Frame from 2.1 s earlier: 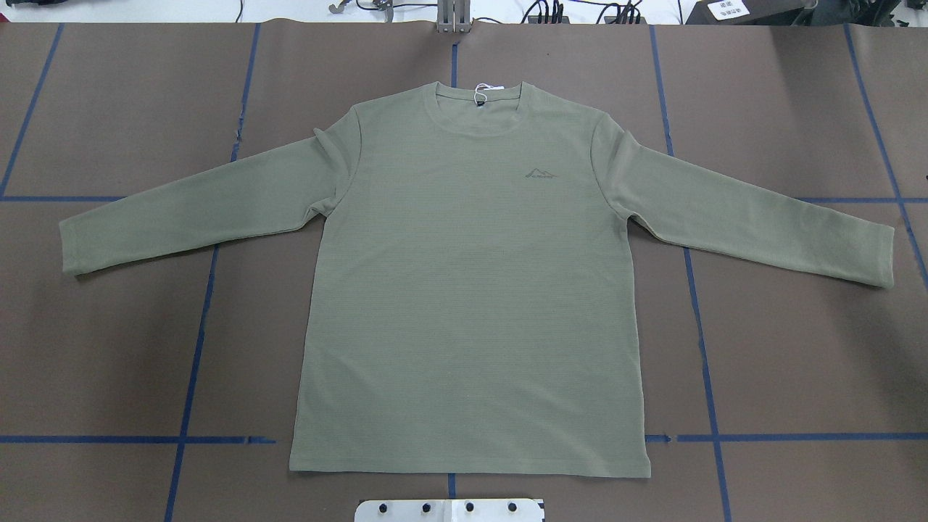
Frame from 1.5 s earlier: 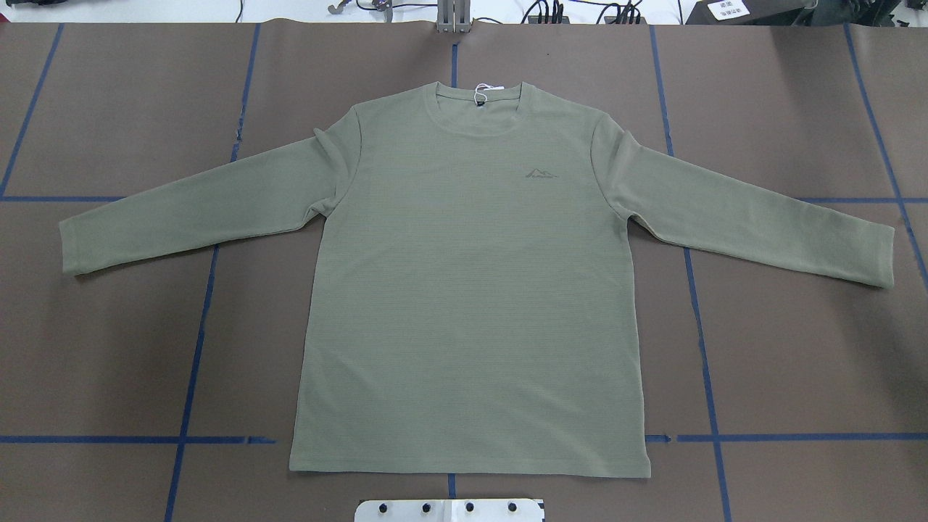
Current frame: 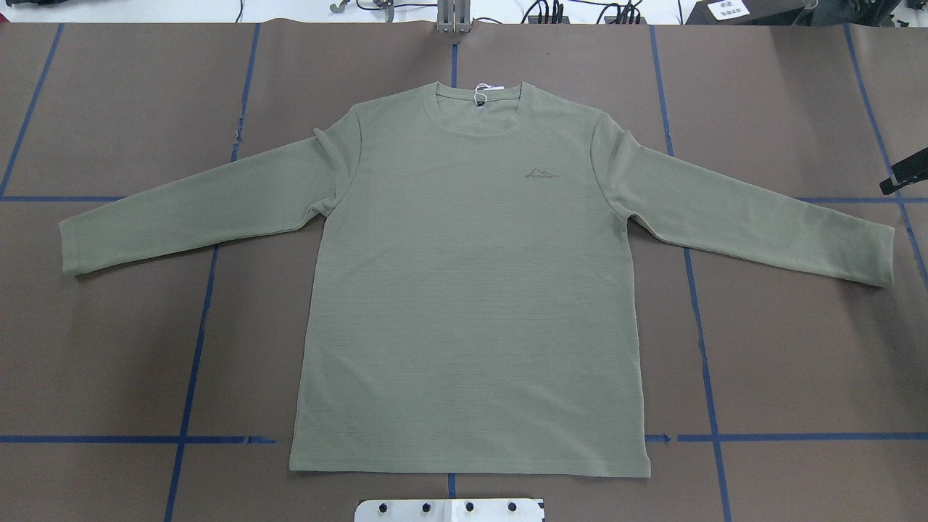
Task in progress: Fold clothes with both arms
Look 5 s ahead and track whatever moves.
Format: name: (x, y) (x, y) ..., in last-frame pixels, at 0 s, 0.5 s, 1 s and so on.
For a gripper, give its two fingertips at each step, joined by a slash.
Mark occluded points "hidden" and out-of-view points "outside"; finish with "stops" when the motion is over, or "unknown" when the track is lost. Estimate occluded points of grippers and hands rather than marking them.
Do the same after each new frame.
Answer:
green long-sleeve shirt: (474, 276) (474, 276) (474, 276) (474, 276) (474, 276) (474, 276) (472, 276) (463, 277) (446, 280) (432, 283) (432, 283)
robot's right gripper: (870, 195)/(915, 194) (868, 213)/(912, 213) (873, 225)/(916, 226) (864, 236)/(903, 236) (869, 238)/(887, 238) (870, 230)/(872, 231) (850, 210)/(852, 210) (794, 177)/(795, 177) (588, 143)/(589, 144) (393, 170)/(394, 170) (333, 188)/(342, 193)

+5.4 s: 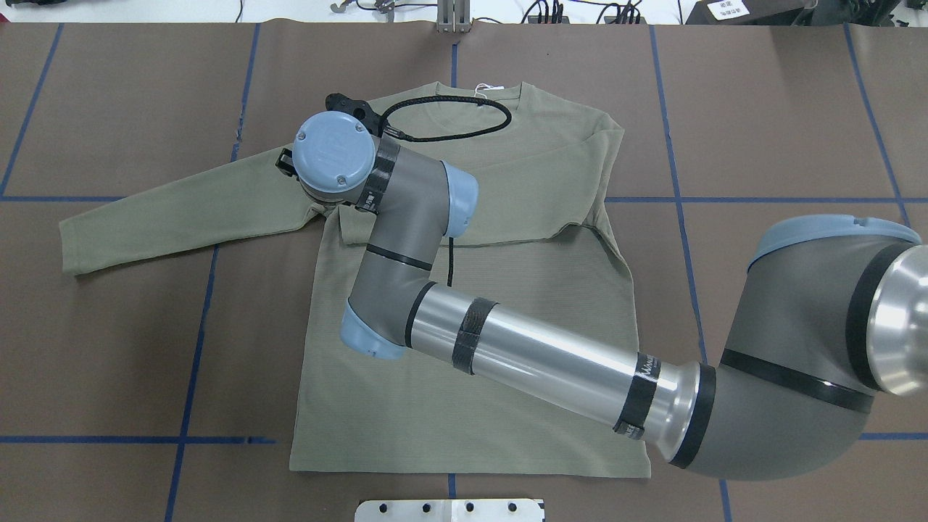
green long-sleeve shirt: (432, 283) (432, 283) (432, 283) (432, 283) (432, 283) (442, 283) (453, 284) (461, 285) (470, 288) stops
robot's left gripper: outside (3, 211)/(46, 210) (43, 223)/(77, 223) (58, 224)/(87, 224) (61, 225)/(88, 226) (88, 222)/(89, 222) (179, 175)/(180, 174) (413, 146)/(414, 145) (573, 191)/(576, 189) (529, 223)/(570, 194) (429, 264)/(469, 240)
robot's right gripper: (311, 182)/(345, 198) (387, 168)/(437, 196) (466, 175)/(515, 203) (474, 176)/(523, 204) (474, 175)/(523, 203) (476, 174)/(525, 202) (571, 165)/(621, 189) (703, 160)/(755, 173) (722, 164)/(774, 176) (698, 181)/(749, 193) (588, 271)/(639, 289)

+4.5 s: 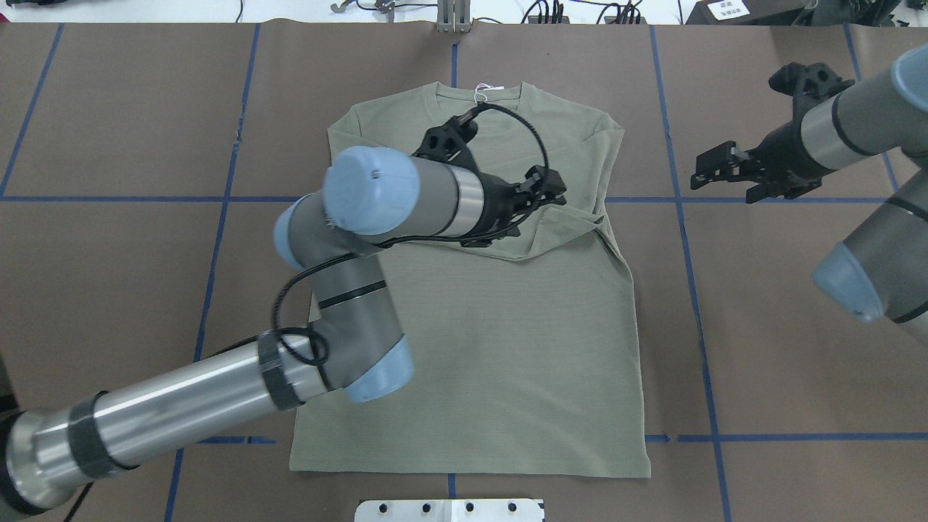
robot's left gripper: (520, 226)/(561, 198) (424, 267)/(463, 242) (384, 274)/(424, 251) (381, 274)/(421, 250) (381, 274)/(421, 250) (380, 274)/(420, 250) (380, 274)/(420, 250) (345, 315)/(386, 293) (293, 415)/(337, 395) (283, 477)/(322, 457) (290, 475)/(314, 463)
robot's right gripper: (691, 185)/(742, 198) (583, 280)/(633, 299) (575, 380)/(626, 408) (592, 430)/(639, 461) (609, 446)/(653, 476) (617, 457)/(659, 485) (639, 467)/(650, 475) stops

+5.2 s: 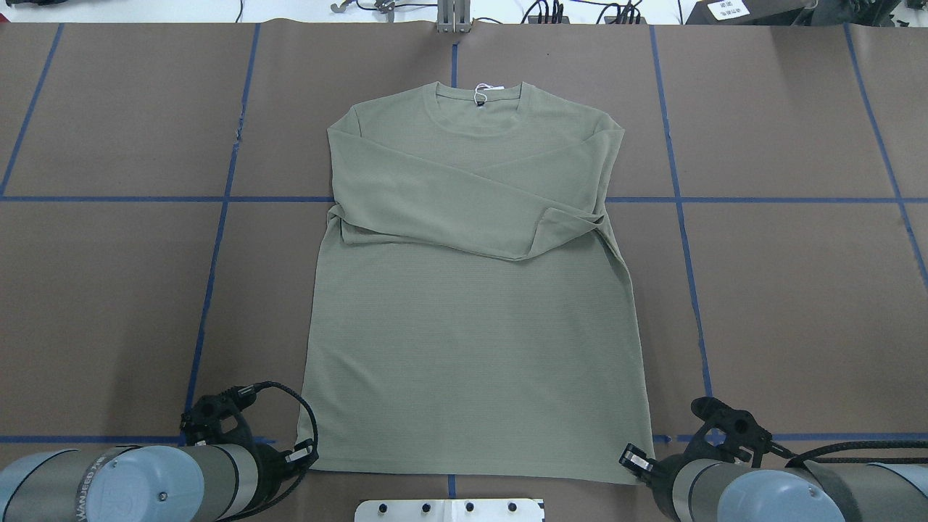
green long-sleeve shirt: (476, 290) (473, 297) (465, 316) (464, 295) (465, 243) (463, 228) (462, 222) stops
robot's left gripper: (301, 464)/(302, 463) (289, 470)/(290, 470) outside (285, 407)/(286, 406) (299, 234)/(300, 233) (298, 168)/(299, 167) (309, 156)/(310, 155) (303, 148)/(305, 147) (293, 150)/(313, 141) stops
robot's right gripper: (643, 474)/(645, 475) (640, 479)/(642, 480) (659, 497)/(661, 499) (638, 406)/(640, 408) (617, 247)/(619, 248) (609, 167)/(611, 168) (595, 153)/(596, 153) (600, 143)/(601, 144) (582, 133)/(601, 140) (585, 176)/(625, 197) (593, 247)/(632, 274)

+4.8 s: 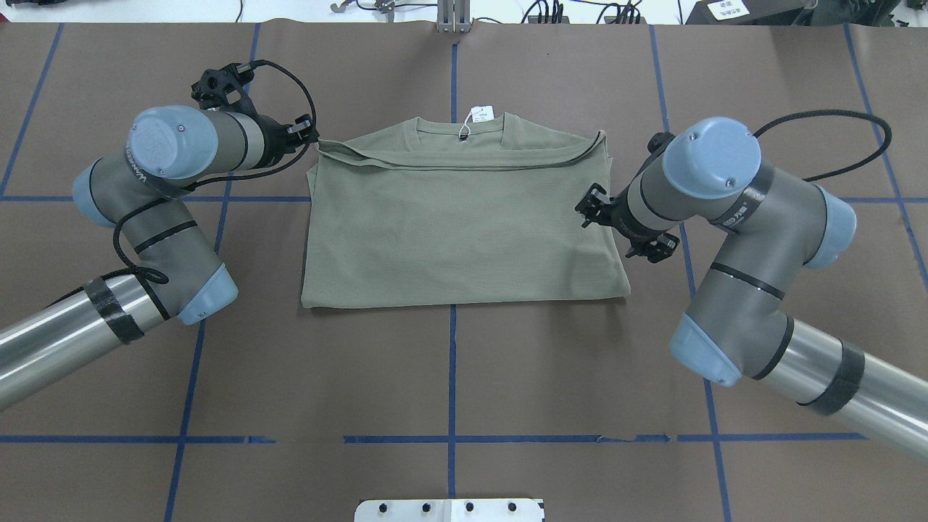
green long-sleeve shirt: (463, 218) (463, 218) (463, 218) (465, 223) (520, 298) (547, 351) (551, 361) (551, 361) (551, 361) (551, 361) (537, 347)
robot's left gripper: (294, 147)/(315, 137) (296, 146)/(316, 136) (296, 145)/(317, 135) (298, 144)/(319, 134) (296, 186)/(321, 173) (294, 248)/(325, 227) (319, 303)/(352, 280) (354, 340)/(387, 319) (354, 341)/(384, 323) (350, 340)/(378, 323) (357, 337)/(369, 329)
robot's right gripper: (588, 227)/(628, 254) (601, 264)/(637, 289) (609, 280)/(625, 292) (624, 303)/(625, 304) (651, 442)/(652, 443) outside (623, 492)/outside (618, 349)/(669, 392) (623, 315)/(672, 356) (621, 313)/(670, 353) (617, 311)/(666, 351)

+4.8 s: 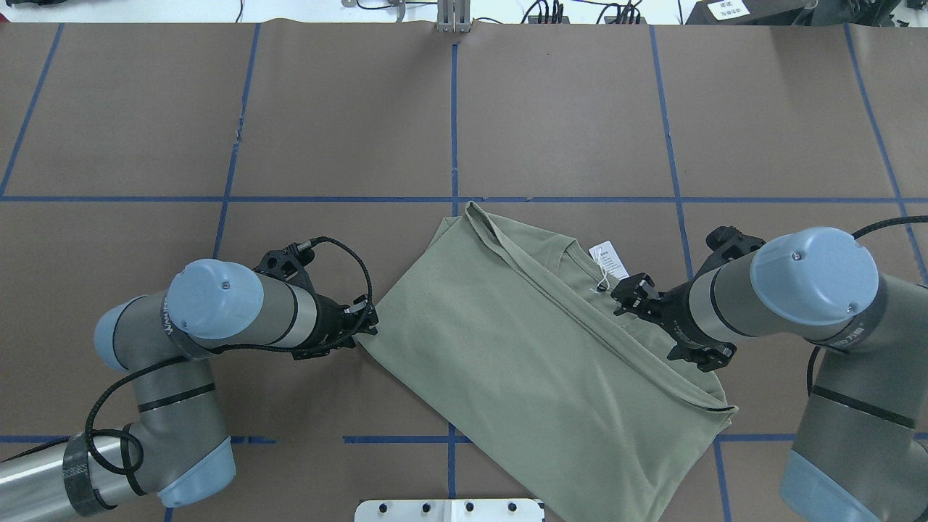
green long-sleeve shirt: (551, 361) (513, 324) (475, 287) (453, 261) (442, 248) (442, 248) (442, 248) (443, 248) (443, 248) (444, 248) (450, 252)
robot's left gripper: (352, 341)/(375, 327) (353, 302)/(354, 301) (346, 161)/(347, 161) (341, 104)/(346, 100) (325, 131)/(347, 115) (302, 153)/(324, 137) (297, 158)/(319, 143) stops
robot's right gripper: (619, 312)/(669, 352) (610, 307)/(659, 348) (609, 301)/(657, 341) (601, 286)/(648, 326) (545, 300)/(595, 331) (511, 347)/(568, 344) (514, 369)/(546, 346) (510, 377)/(535, 354) (509, 367)/(522, 355) (523, 349)/(524, 349) (583, 360)/(583, 360)

